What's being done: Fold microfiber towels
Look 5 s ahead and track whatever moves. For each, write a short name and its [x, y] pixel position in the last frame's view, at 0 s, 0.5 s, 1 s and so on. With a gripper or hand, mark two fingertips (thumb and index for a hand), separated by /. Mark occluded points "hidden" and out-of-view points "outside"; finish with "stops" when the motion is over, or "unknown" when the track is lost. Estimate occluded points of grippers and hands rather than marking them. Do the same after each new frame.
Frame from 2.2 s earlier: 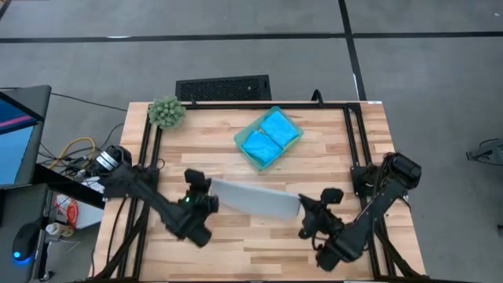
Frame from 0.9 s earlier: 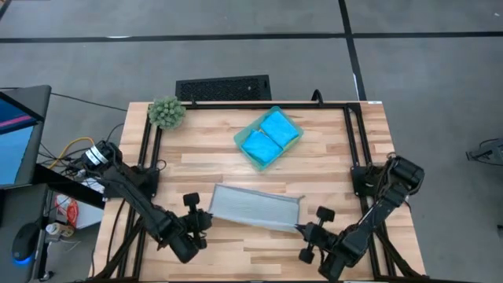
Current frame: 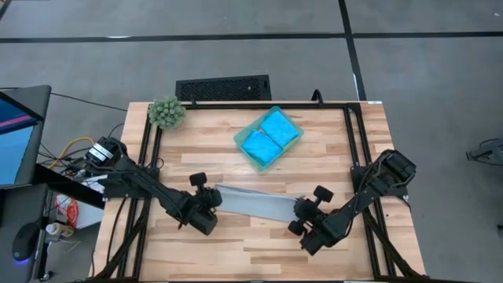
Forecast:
robot's left gripper: [216, 191]/[216, 191] [218, 194]/[218, 194] [218, 194]/[218, 195] [221, 191]/[223, 199] [226, 198]/[227, 206] [227, 194]/[228, 202] [222, 196]/[222, 203] [223, 198]/[224, 205] [225, 201]/[226, 208] [236, 206]/[237, 213] [239, 206]/[240, 213]
robot's right gripper: [296, 200]/[297, 199] [297, 201]/[297, 201] [296, 200]/[298, 198] [301, 195]/[306, 191] [299, 207]/[309, 201] [295, 211]/[305, 207] [292, 210]/[300, 208] [294, 208]/[294, 208] [278, 206]/[279, 206] [259, 202]/[259, 201] [251, 206]/[252, 205]

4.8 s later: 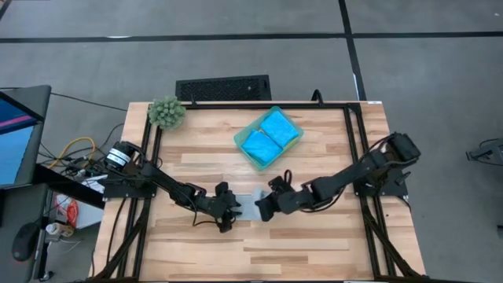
robot's left gripper: [239, 206]/[240, 213] [239, 206]/[240, 213] [240, 207]/[241, 214] [240, 206]/[241, 213] [240, 208]/[241, 215] [242, 205]/[244, 212] [239, 203]/[241, 210] [233, 201]/[235, 207] [234, 199]/[236, 205] [228, 189]/[231, 196] [231, 209]/[231, 218]
robot's right gripper: [256, 201]/[256, 201] [245, 204]/[246, 203] [244, 205]/[246, 203] [241, 206]/[247, 201] [252, 229]/[255, 217] [250, 223]/[252, 210] [250, 222]/[252, 210] [248, 213]/[251, 201] [250, 218]/[253, 206] [253, 219]/[256, 206] [257, 225]/[259, 212]

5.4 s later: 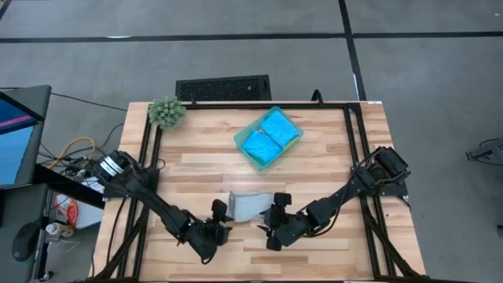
robot's left gripper: [234, 219]/[232, 227] [237, 214]/[235, 222] [237, 211]/[235, 217] [233, 208]/[233, 209] [233, 209]/[233, 210] [234, 208]/[234, 210] [231, 203]/[231, 204] [228, 209]/[228, 211] [225, 190]/[228, 196] [239, 208]/[239, 209] [233, 206]/[233, 207]
robot's right gripper: [258, 225]/[260, 212] [258, 225]/[261, 213] [258, 225]/[261, 213] [258, 225]/[261, 213] [257, 217]/[262, 206] [261, 215]/[267, 205] stops

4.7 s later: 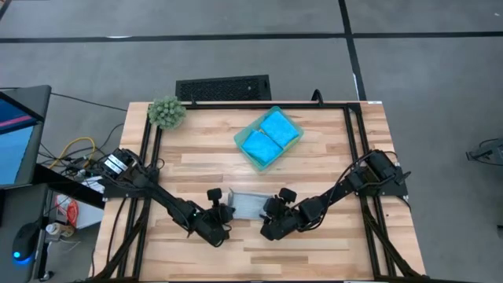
light gray microfiber towel: [250, 206] [248, 205] [245, 204] [246, 205] [248, 208] [248, 182] [249, 157] [251, 133] [249, 126] [240, 136] [240, 135]
robot's left gripper: [236, 209]/[236, 209] [233, 205]/[233, 205] [231, 203]/[231, 203] [231, 203]/[231, 203] [223, 201]/[223, 202] stops
robot's right gripper: [262, 216]/[267, 206] [258, 211]/[262, 199] [247, 200]/[250, 188] [248, 203]/[251, 197] [251, 202]/[251, 201] [251, 178]/[251, 177] [252, 151]/[252, 150] [256, 126]/[256, 125] [253, 131]/[253, 130] [245, 131]/[245, 130] [244, 124]/[245, 123]

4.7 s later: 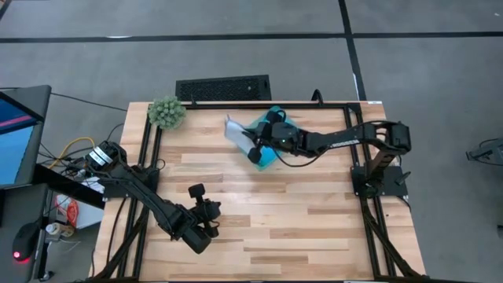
light gray microfiber towel: [240, 136] [240, 134] [247, 142] [254, 147] [255, 148] [253, 149] [254, 149] [255, 150] stops
robot's left gripper: [220, 203]/[220, 203] [220, 203]/[220, 203] [220, 203]/[220, 203] [221, 204]/[221, 204] [221, 205]/[221, 205] [222, 204]/[222, 204] [222, 202]/[222, 202] [222, 199]/[222, 200] [198, 167]/[198, 167] [190, 175]/[190, 175] [191, 173]/[191, 173]
robot's right gripper: [244, 133]/[245, 132] [244, 128]/[244, 127] [251, 138]/[253, 136] [259, 142]/[261, 139] [261, 148]/[264, 143] [257, 163]/[259, 159] [259, 140]/[261, 136] [262, 149]/[264, 145] [286, 151]/[287, 146] [317, 163]/[316, 158] [319, 170]/[319, 165]

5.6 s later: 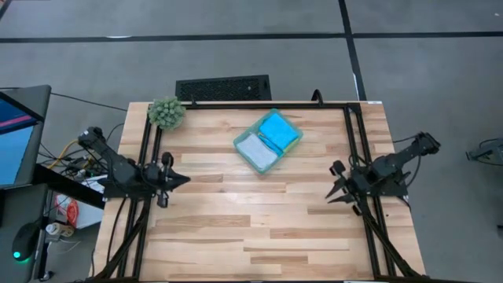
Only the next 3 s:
human hand: outside outside outside outside [7, 253]/[23, 251] [17, 233]/[36, 231] [17, 234]/[35, 232]
robot's left gripper: [191, 179]/[191, 179] [181, 207]/[181, 207] [177, 213]/[177, 214] stops
robot's right gripper: [328, 203]/[325, 198] [319, 191]/[317, 186] stops

